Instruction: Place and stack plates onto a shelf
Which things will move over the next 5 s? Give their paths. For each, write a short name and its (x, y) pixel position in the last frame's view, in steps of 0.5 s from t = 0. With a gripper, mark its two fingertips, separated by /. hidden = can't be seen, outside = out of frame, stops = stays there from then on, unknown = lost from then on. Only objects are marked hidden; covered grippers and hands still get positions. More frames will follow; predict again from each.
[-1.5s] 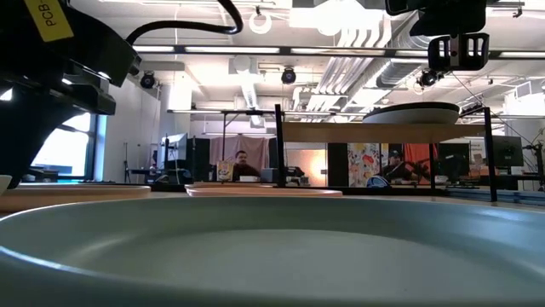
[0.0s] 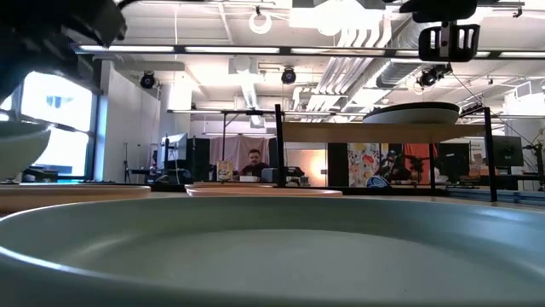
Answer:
light green plate: (10, 150) (72, 115) (133, 81) (186, 53) (206, 56) (223, 58) (227, 54) (231, 50) (235, 46) (248, 43) (295, 39)
robot's left gripper: outside (31, 59)/(31, 59) (106, 68)/(106, 68) (169, 45)/(169, 45) (189, 40)/(189, 40) (188, 44)/(188, 44) (195, 42)/(195, 42) (196, 42)/(196, 42) (196, 45)/(198, 44) (197, 39)/(202, 35) (202, 22)/(206, 16)
robot's right gripper: outside/(404, 6) outside/(386, 14) outside/(325, 13) outside outside (286, 25)/(295, 36) (276, 38)/(286, 47) (283, 44)/(283, 44) (283, 45)/(283, 45) (292, 50)/(292, 50) (340, 40)/(340, 40)

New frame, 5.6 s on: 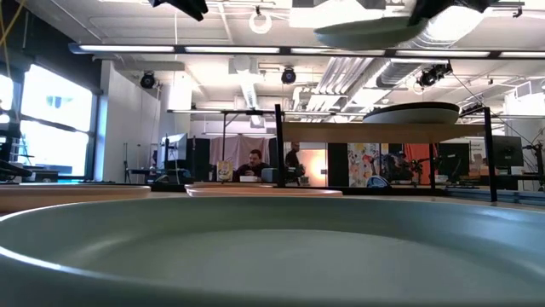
light green plate: (371, 32) (411, 62) (411, 88) (409, 99) (409, 103) stops
robot's left gripper: (202, 22)/(206, 16) (202, 25)/(206, 20) (201, 29)/(205, 24) (201, 29)/(205, 24) (201, 29)/(205, 24) (201, 29)/(205, 24) (201, 29)/(205, 24) (202, 28)/(206, 24) (197, 26)/(201, 19) (188, 21)/(190, 13) (184, 13)/(188, 3)
robot's right gripper: (410, 30)/(410, 30) (455, 59)/(455, 59) (454, 85)/(454, 85) (453, 95)/(453, 95) (449, 101)/(450, 102) (445, 100)/(454, 103) (448, 94)/(457, 97) (434, 84)/(443, 90) (446, 48)/(454, 58) (460, 31)/(464, 46) outside

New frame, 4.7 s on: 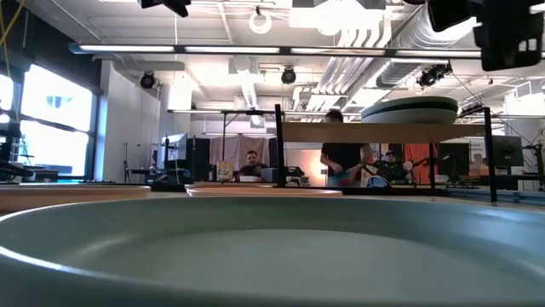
black plate: hidden hidden hidden hidden hidden hidden hidden (528, 97) (470, 31) (389, 25) (378, 25)
robot's left gripper: (186, 18)/(189, 8) (184, 13)/(189, 3) (193, 28)/(200, 20) (194, 33)/(202, 24) (195, 33)/(202, 25) (195, 33)/(202, 25) (195, 33)/(202, 25) (195, 34)/(203, 26) (197, 35)/(203, 27) (200, 39)/(204, 35) (201, 49)/(202, 47)
robot's right gripper: (496, 38)/(497, 55) outside outside outside outside outside outside outside (498, 59)/(498, 59) (415, 41)/(415, 41) (421, 24)/(421, 24)

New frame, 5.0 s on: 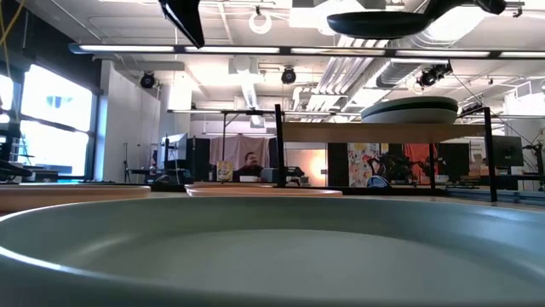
black plate: (378, 25) (397, 56) (399, 79) (402, 87) (406, 92) (409, 96) stops
robot's left gripper: (201, 49)/(202, 47) (198, 58)/(200, 57) (197, 61)/(198, 61) (197, 61)/(198, 61) (197, 61)/(198, 61) (197, 61)/(198, 61) (197, 61)/(198, 61) (197, 61)/(198, 60) (193, 93)/(191, 92) (195, 129)/(191, 131) (205, 149)/(200, 153)
robot's right gripper: (421, 24)/(421, 24) (440, 48)/(440, 48) (440, 70)/(440, 70) (442, 82)/(442, 82) (443, 85)/(443, 85) (449, 86)/(449, 86) (446, 85)/(457, 86) (432, 74)/(444, 77) (414, 52)/(424, 58) (393, 23)/(399, 34) (395, 19)/(401, 31)

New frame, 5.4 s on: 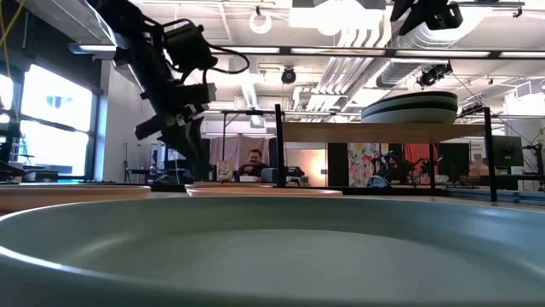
terracotta plate: (228, 187) (228, 187) (224, 169) (219, 150) (215, 132) (233, 64) (254, 26) (276, 44) (287, 46) (293, 40) (297, 36)
robot's left gripper: (203, 158)/(198, 162) (202, 183)/(196, 188) (201, 193)/(196, 198) (196, 195)/(196, 195) (201, 144)/(201, 144) (226, 56)/(226, 56) (244, 36)/(244, 36) (258, 66)/(258, 66) (267, 61)/(267, 61) (268, 57)/(268, 57) (272, 56)/(272, 56)
robot's right gripper: (393, 23)/(399, 33) (389, 21)/(395, 32) (387, 20)/(393, 30) (387, 20)/(393, 30) (386, 21)/(392, 32) (384, 25)/(390, 34) outside/(348, 7) outside (328, 17)/(335, 24) (326, 32)/(334, 38) (327, 35)/(333, 40)

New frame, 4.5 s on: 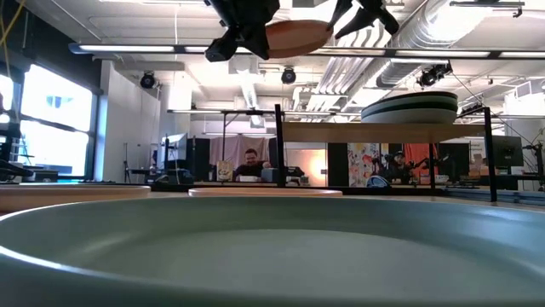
terracotta plate: (294, 39) (297, 36) (298, 35) (297, 36) (300, 36) (309, 37) (316, 45) (320, 64) (324, 83) (325, 95) (324, 101)
robot's left gripper: (268, 57)/(268, 57) (272, 55)/(272, 56) (271, 55)/(271, 56) (270, 58)/(270, 60) (270, 56)/(269, 60) (255, 42)/(254, 53) (237, 31)/(236, 42) (208, 38)/(211, 45) (204, 45)/(207, 52) stops
robot's right gripper: (327, 32)/(334, 38) (327, 35)/(332, 39) (329, 37)/(330, 37) (330, 39)/(330, 39) (331, 39)/(331, 39) (339, 39)/(339, 39) (352, 48)/(352, 48) (356, 76)/(356, 76) (353, 92)/(353, 92) (362, 99)/(362, 99) (360, 99)/(360, 99)

